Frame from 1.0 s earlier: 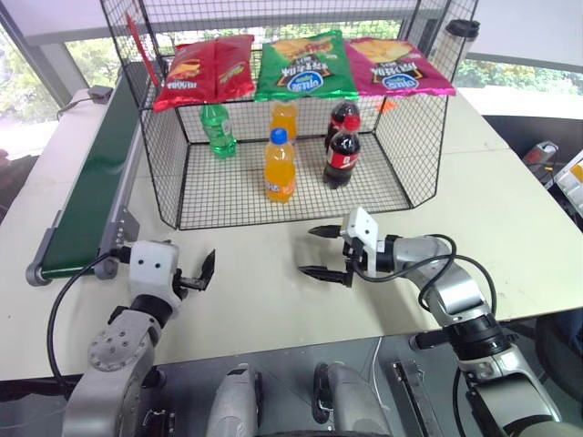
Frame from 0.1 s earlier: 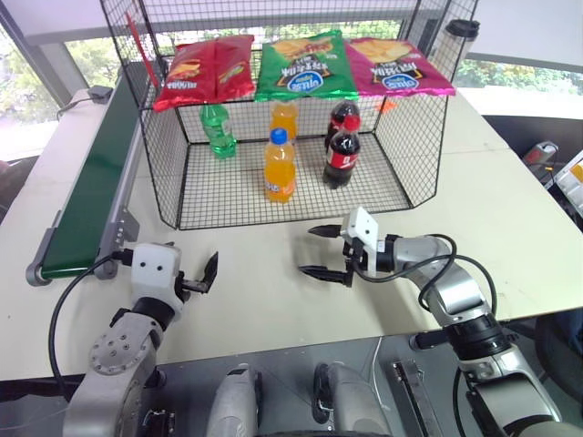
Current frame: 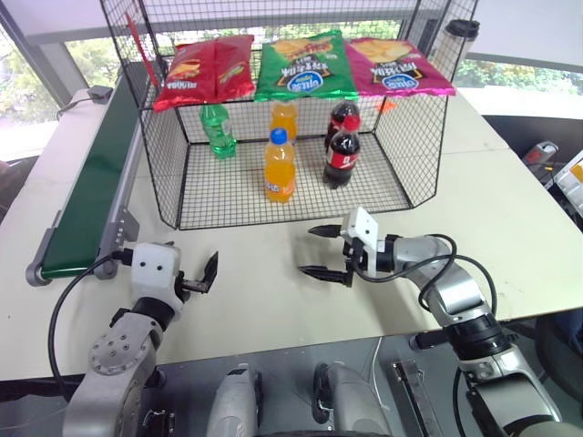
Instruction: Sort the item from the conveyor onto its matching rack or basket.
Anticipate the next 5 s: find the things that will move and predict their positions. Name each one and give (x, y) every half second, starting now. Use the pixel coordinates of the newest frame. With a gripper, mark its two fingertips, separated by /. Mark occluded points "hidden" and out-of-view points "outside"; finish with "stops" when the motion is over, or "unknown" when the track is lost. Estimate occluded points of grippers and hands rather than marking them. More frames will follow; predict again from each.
green soda bottle with yellow cap: hidden hidden (3, 86) (115, 69) (103, 86) (88, 114) (74, 144) (58, 181) (49, 205) (39, 229) (20, 207)
left gripper: (173, 242)/(218, 251) (174, 242)/(220, 251) (174, 239)/(220, 249) (169, 242)/(215, 249) (167, 239)/(213, 247) (112, 242)/(164, 243) (50, 246)/(108, 241) (13, 242)/(74, 234) (23, 239)/(78, 231) (33, 235)/(82, 228) (16, 211)/(67, 203)
right gripper: (308, 231)/(297, 269) (307, 232)/(297, 269) (306, 231)/(297, 269) (305, 231)/(296, 269) (303, 231)/(294, 269) (296, 231)/(289, 272) (286, 230)/(281, 274) (280, 230)/(276, 275) (282, 229)/(277, 273) stops

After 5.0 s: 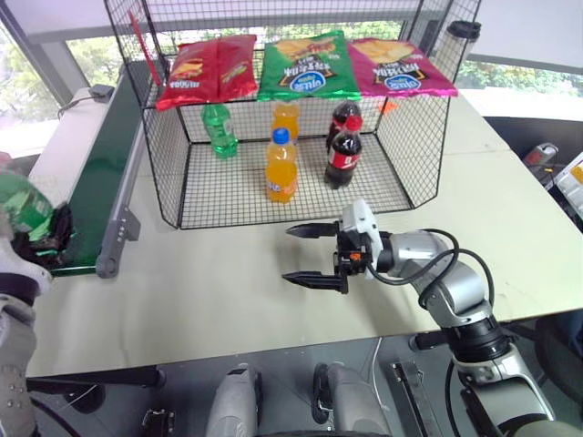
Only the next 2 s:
green soda bottle with yellow cap: (20, 207) (146, 178) (181, 175) (197, 175) (213, 175)
left gripper: (16, 211)/(67, 203) (143, 187)/(189, 191) (175, 178)/(215, 183) (189, 175)/(226, 178) (202, 171)/(236, 172)
right gripper: (285, 231)/(281, 276) (284, 221)/(276, 261) (291, 213)/(276, 249) (295, 211)/(278, 245) (298, 208)/(280, 241)

